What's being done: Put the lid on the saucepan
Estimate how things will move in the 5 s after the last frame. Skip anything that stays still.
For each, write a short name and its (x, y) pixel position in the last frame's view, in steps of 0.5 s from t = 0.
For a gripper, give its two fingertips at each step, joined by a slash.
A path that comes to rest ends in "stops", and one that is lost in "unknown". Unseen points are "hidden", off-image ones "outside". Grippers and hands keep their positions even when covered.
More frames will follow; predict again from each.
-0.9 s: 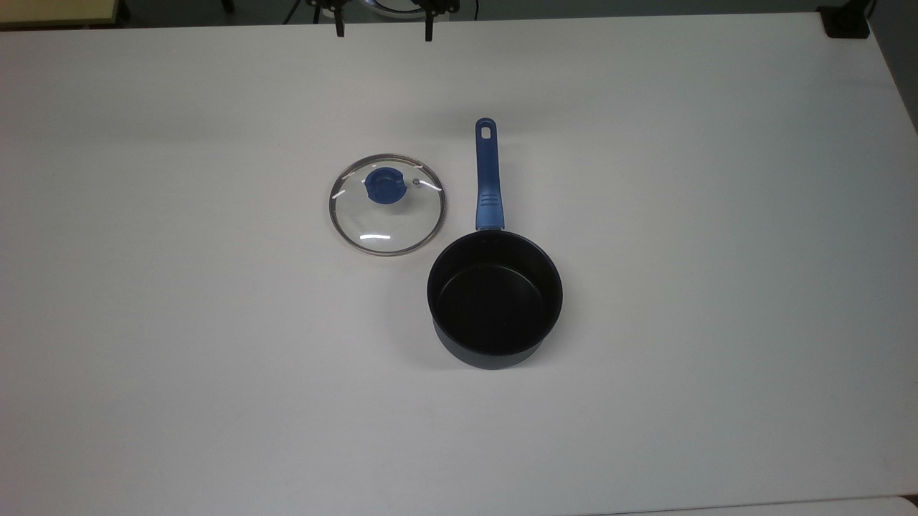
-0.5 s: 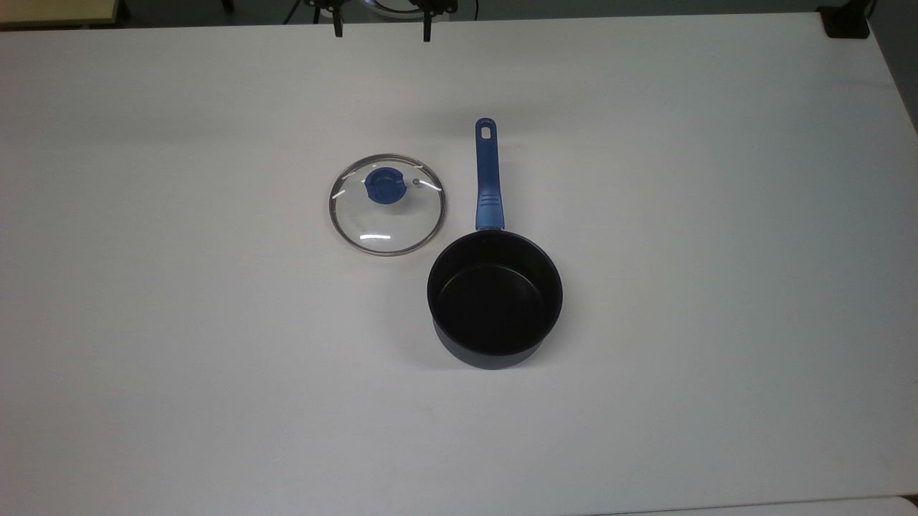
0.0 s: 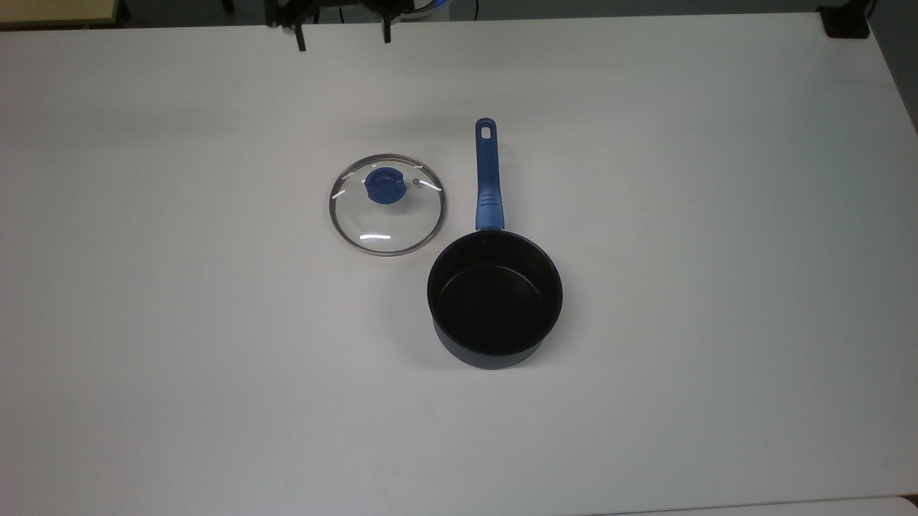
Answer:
glass lid with blue knob: (387, 204) (387, 204) (387, 204) (387, 204) (383, 205) (375, 212) (411, 237) (499, 278) (500, 282) (503, 294) (505, 299)
gripper: (308, 47)/(384, 40) (325, 132)/(391, 120) (343, 190)/(403, 177) (362, 199)/(411, 186) (368, 200)/(406, 190) (341, 199)/(384, 190) (389, 215)/(439, 207) (477, 260)/(524, 252) (477, 268)/(523, 259) (479, 269)/(529, 260) (454, 247)/(526, 236)

